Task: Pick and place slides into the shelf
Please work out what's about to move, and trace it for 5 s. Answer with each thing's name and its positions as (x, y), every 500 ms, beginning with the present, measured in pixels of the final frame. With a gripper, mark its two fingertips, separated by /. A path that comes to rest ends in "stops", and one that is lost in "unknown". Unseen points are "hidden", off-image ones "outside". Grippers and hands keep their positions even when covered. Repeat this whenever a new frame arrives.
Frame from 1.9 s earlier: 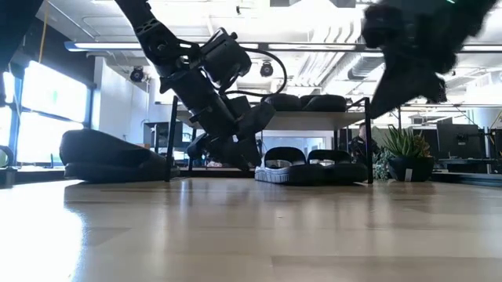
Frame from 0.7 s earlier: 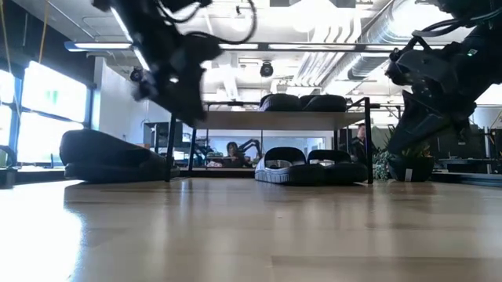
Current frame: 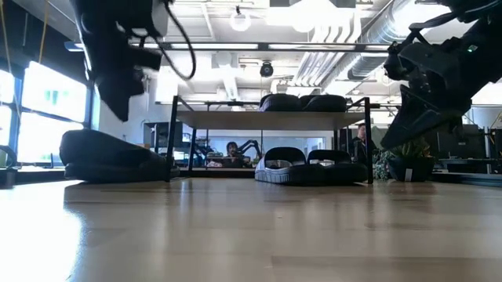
black slide sandal: (108, 153) (108, 153) (108, 153) (108, 154) (108, 154) (108, 154) (108, 154) (107, 154) (107, 154) (99, 155) (92, 150)
black slide sandal: (122, 168) (122, 168) (124, 168) (127, 168) (129, 168) (133, 168) (133, 168) (133, 168) (133, 168) (133, 168) (125, 168)
robot's left gripper: (121, 117)/(124, 123) (125, 137)/(125, 144) (125, 148)/(123, 155) (127, 152)/(126, 159) (133, 150)/(132, 158) (136, 155)/(136, 160) (138, 161)/(138, 161) (121, 166)/(121, 166) (126, 153)/(126, 153) (112, 167)/(112, 167) (103, 169)/(103, 169)
robot's right gripper: (382, 147)/(382, 147) (381, 146)/(381, 146) (381, 145)/(381, 145) (377, 142)/(377, 142) stops

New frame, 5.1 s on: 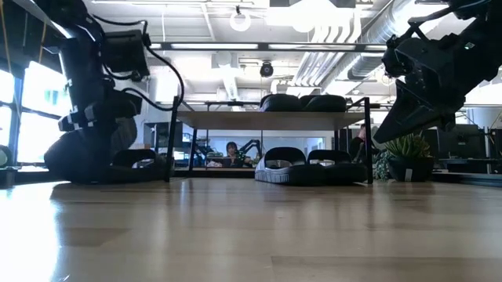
black slide sandal: (91, 149) (88, 124) (78, 166) (74, 168) (74, 168) (74, 168) (74, 168) (74, 168) (74, 163) (74, 154) (73, 143)
black slide sandal: (124, 168) (105, 169) (119, 164) stops
robot's left gripper: (102, 169)/(102, 169) (81, 170)/(81, 170) (43, 157)/(43, 157) outside (85, 82)/(85, 82) (80, 107)/(74, 108) (87, 135)/(75, 149) (100, 135)/(93, 148) (114, 135)/(110, 149) (115, 148)/(114, 153) (118, 125)/(118, 126)

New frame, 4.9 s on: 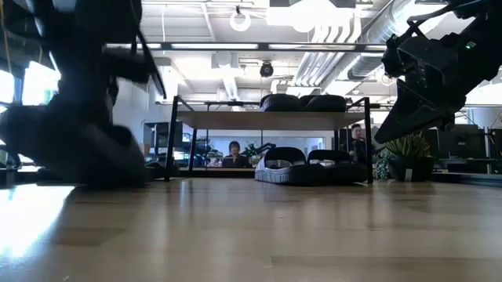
black slide sandal: (74, 146) (69, 131) (68, 149) (69, 167) (69, 171) stops
robot's left gripper: (112, 138)/(112, 139) (109, 114)/(109, 114) (104, 147)/(104, 147) (104, 149)/(104, 154) (107, 133)/(105, 144) (91, 120)/(87, 128) (138, 22)/(145, 17) (140, 35)/(147, 33) (134, 95)/(137, 94) (123, 118)/(123, 118) (116, 141)/(116, 141)

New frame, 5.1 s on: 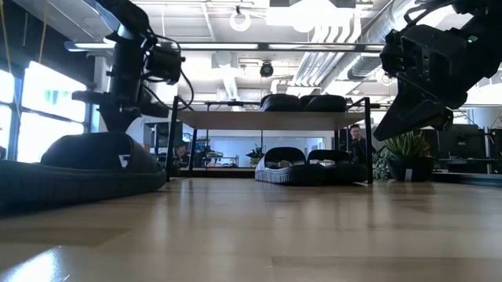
black slide sandal: (119, 168) (119, 168) (119, 168) (119, 168) (119, 168) (117, 166) (115, 158) (116, 163) (115, 167) stops
robot's left gripper: (116, 144)/(116, 144) (112, 145)/(112, 145) (100, 144)/(100, 144) (121, 145)/(121, 145) (123, 153)/(123, 153) (107, 155)/(107, 155) (95, 154)/(95, 154) (102, 152)/(102, 152) (112, 149)/(112, 149) (118, 141)/(118, 141) (100, 138)/(100, 138)

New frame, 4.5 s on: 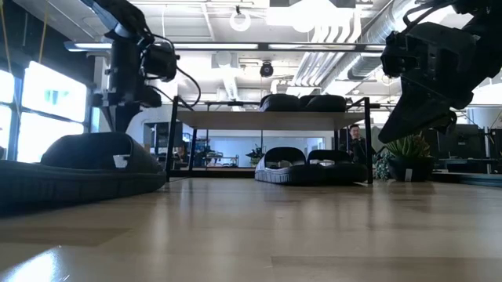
black slide sandal: (115, 167) (115, 167) (115, 167) (115, 167) (114, 167) (113, 167) (112, 167) (104, 163) (89, 165) (86, 167) (85, 168)
robot's left gripper: (118, 141)/(118, 141) (100, 138)/(100, 138) (82, 137)/(82, 137) (69, 157)/(69, 157) (62, 162)/(62, 162) (67, 163)/(67, 163) (68, 162)/(68, 162) (40, 179)/(41, 179) (47, 177)/(47, 177) (42, 178)/(42, 178) (89, 161)/(89, 161)

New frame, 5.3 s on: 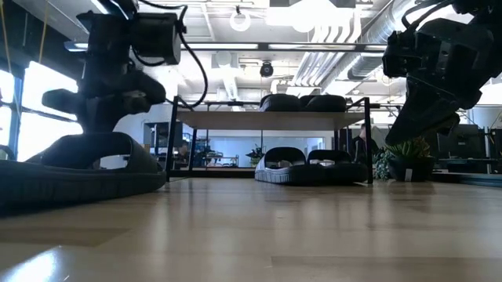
robot's left gripper: (97, 153)/(97, 153) (103, 127)/(103, 127) (98, 111)/(98, 111) (74, 128)/(76, 127) (78, 139)/(92, 133) (79, 144)/(92, 137) (71, 146)/(83, 140) (72, 148)/(83, 143) (67, 156)/(79, 150) (68, 154)/(80, 145) (76, 147)/(78, 146)

